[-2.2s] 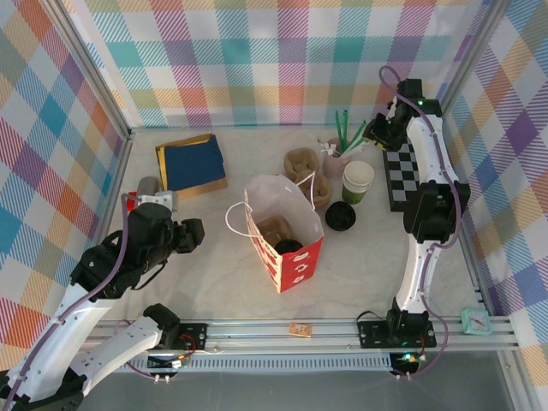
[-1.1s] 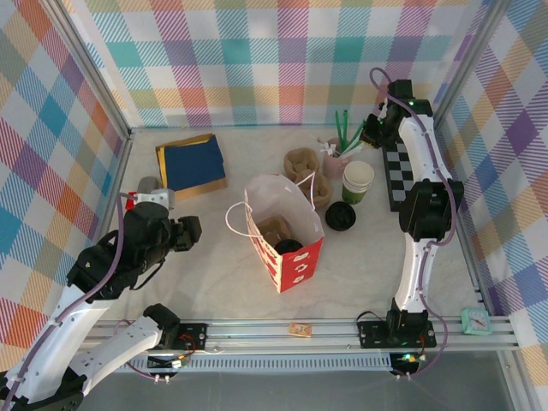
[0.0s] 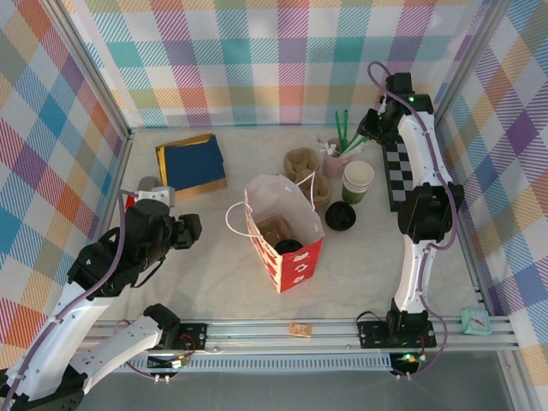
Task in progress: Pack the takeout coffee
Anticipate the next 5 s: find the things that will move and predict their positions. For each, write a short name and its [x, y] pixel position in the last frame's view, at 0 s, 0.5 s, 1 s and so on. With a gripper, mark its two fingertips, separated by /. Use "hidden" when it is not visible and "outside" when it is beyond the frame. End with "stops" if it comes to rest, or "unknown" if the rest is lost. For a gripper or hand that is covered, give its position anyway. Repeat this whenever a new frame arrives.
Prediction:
robot's right gripper: [361, 134]/[370, 138] [359, 138]/[369, 142] [355, 137]/[363, 140] [355, 136]/[364, 140] [352, 139]/[356, 140] [352, 138]/[358, 140] [362, 125]/[371, 128] [360, 129]/[368, 131] [349, 125]/[362, 130] [372, 110]/[392, 118] [367, 123]/[383, 130]

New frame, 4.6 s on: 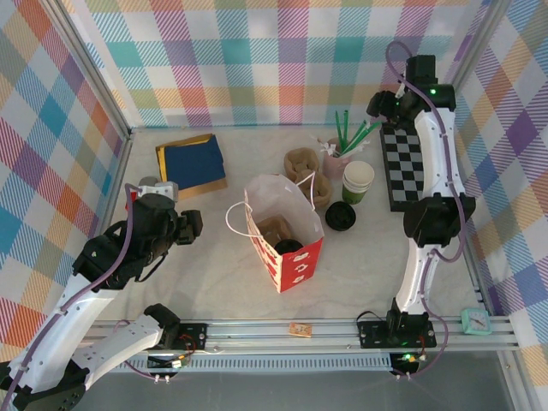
green wrapped straw: [355, 144] [355, 144] [354, 144] [354, 144] [355, 144] [355, 143] [356, 143] [358, 140] [360, 138] [365, 133] [368, 128]
robot's right gripper: [372, 112]/[393, 121] [368, 123]/[383, 129] [371, 127]/[382, 132] [372, 127]/[378, 130] [375, 124]/[380, 126] [376, 125]/[376, 126] [383, 121]/[384, 121] [386, 115]/[386, 115] [391, 106]/[391, 106] [408, 95]/[408, 95] [399, 100]/[399, 100]

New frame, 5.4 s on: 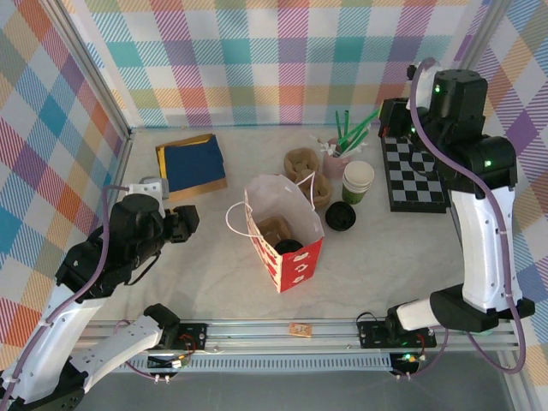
green wrapped straw: [359, 127] [342, 131] [320, 143] [294, 165] [280, 183] [276, 187] [269, 193] [266, 193] [267, 199] [271, 208] [270, 211]
robot's left gripper: [174, 211]/[194, 209] [175, 215]/[194, 212] [174, 218]/[193, 215] [175, 219]/[194, 216] [175, 218]/[194, 216] [173, 220]/[192, 217] [172, 222]/[191, 220] [171, 224]/[189, 221] [169, 230]/[187, 227] stops
robot's right gripper: [386, 105]/[386, 105] [368, 111]/[368, 111] [347, 120]/[347, 120] [312, 145]/[312, 145] [288, 164]/[288, 164] [277, 169]/[277, 169] [266, 175]/[266, 175] [263, 175]/[263, 175] [264, 178]/[264, 178] [266, 182]/[266, 182] [264, 187]/[265, 187]

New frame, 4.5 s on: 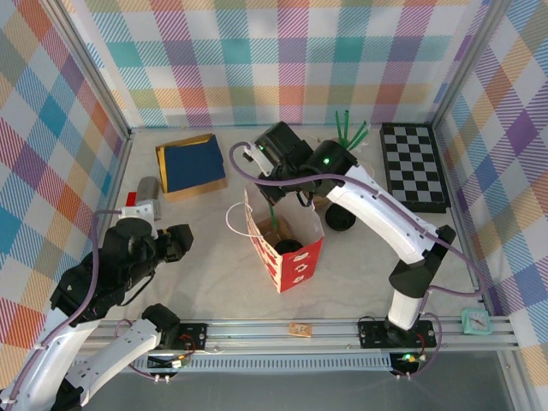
robot's left gripper: [170, 231]/[188, 228] [170, 232]/[188, 228] [171, 233]/[189, 230] [171, 234]/[189, 231] [171, 234]/[189, 231] [171, 234]/[189, 231] [174, 229]/[193, 226] [186, 211]/[205, 209] [193, 195]/[213, 194] [196, 179]/[214, 176] [205, 172]/[222, 170]
robot's right gripper: [266, 182]/[266, 182] [264, 187]/[264, 187] [265, 189]/[265, 189] [265, 191]/[265, 191] [265, 191]/[265, 191] [264, 193]/[269, 189] [264, 187]/[278, 177] [280, 196]/[304, 180] [304, 209]/[333, 194] [331, 209]/[364, 200] [335, 222]/[368, 217]

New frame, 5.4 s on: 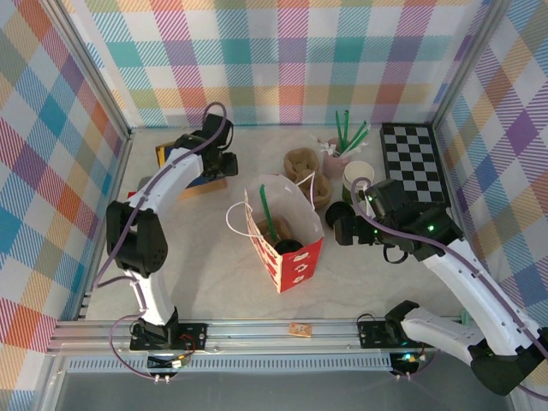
robot's left gripper: [214, 170]/[229, 169] [221, 172]/[235, 171] [216, 174]/[227, 174] [219, 175]/[223, 175] [221, 175]/[221, 175] [220, 175]/[220, 175] [216, 170]/[221, 170] [215, 169]/[223, 170] [216, 174]/[223, 174] [220, 174]/[220, 175] [219, 170]/[220, 170]

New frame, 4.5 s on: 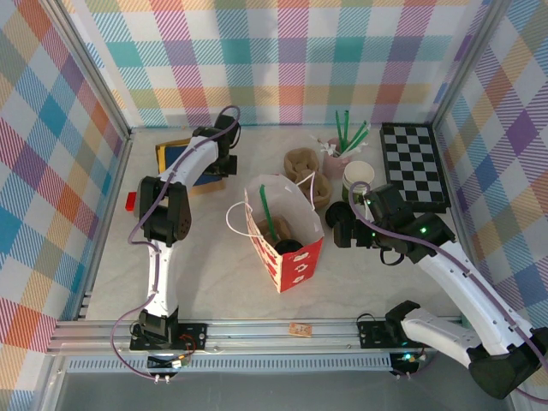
dark blue napkin: [193, 164] [197, 163] [200, 161] [204, 162] [210, 169] [208, 169] [206, 170] [202, 171] [199, 176] stops
robot's left gripper: [219, 174]/[220, 174] [219, 170]/[220, 170] [217, 163]/[218, 163] [219, 159]/[219, 158] [198, 169]/[198, 169] [191, 172]/[192, 172] [183, 176]/[183, 176] [179, 177]/[179, 177] [166, 180]/[179, 174] [187, 154]/[204, 153] [198, 166]/[213, 168]

